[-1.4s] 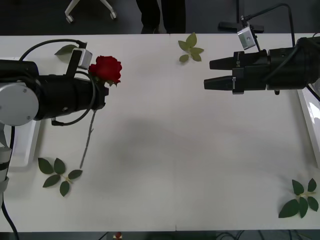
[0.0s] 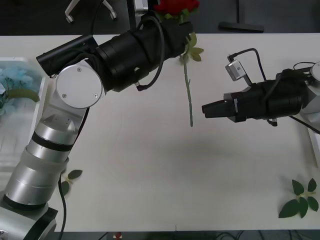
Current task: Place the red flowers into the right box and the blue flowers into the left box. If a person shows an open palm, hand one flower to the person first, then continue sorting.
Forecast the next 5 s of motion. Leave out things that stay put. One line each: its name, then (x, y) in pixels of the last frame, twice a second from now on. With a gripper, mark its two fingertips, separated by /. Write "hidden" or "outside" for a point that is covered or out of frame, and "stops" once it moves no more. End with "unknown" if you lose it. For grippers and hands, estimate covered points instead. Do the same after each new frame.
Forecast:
red rose: (181, 35) (181, 34) (181, 34) (182, 36) (184, 37) (254, 21) (314, 10) hidden hidden hidden hidden
robot's left gripper: (189, 24)/(189, 24) (191, 23)/(190, 24) (191, 23)/(190, 24) (197, 21)/(184, 26) (163, 48)/(145, 50) (115, 62)/(101, 49) (105, 81)/(95, 54) (97, 96)/(90, 67) (102, 89)/(93, 60) (103, 89)/(95, 60) (103, 93)/(98, 64)
robot's right gripper: (204, 112)/(202, 109) (187, 109)/(185, 107) (178, 111)/(178, 111) (177, 111)/(177, 111) (179, 111)/(179, 111) (255, 81)/(255, 81) outside outside outside outside outside

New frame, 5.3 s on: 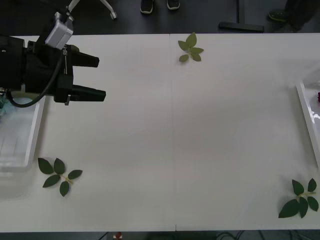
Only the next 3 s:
robot's right gripper: outside outside (287, 87)/(294, 71) (242, 92)/(241, 70) (225, 102)/(222, 79) (222, 98)/(219, 73) (222, 97)/(218, 71)

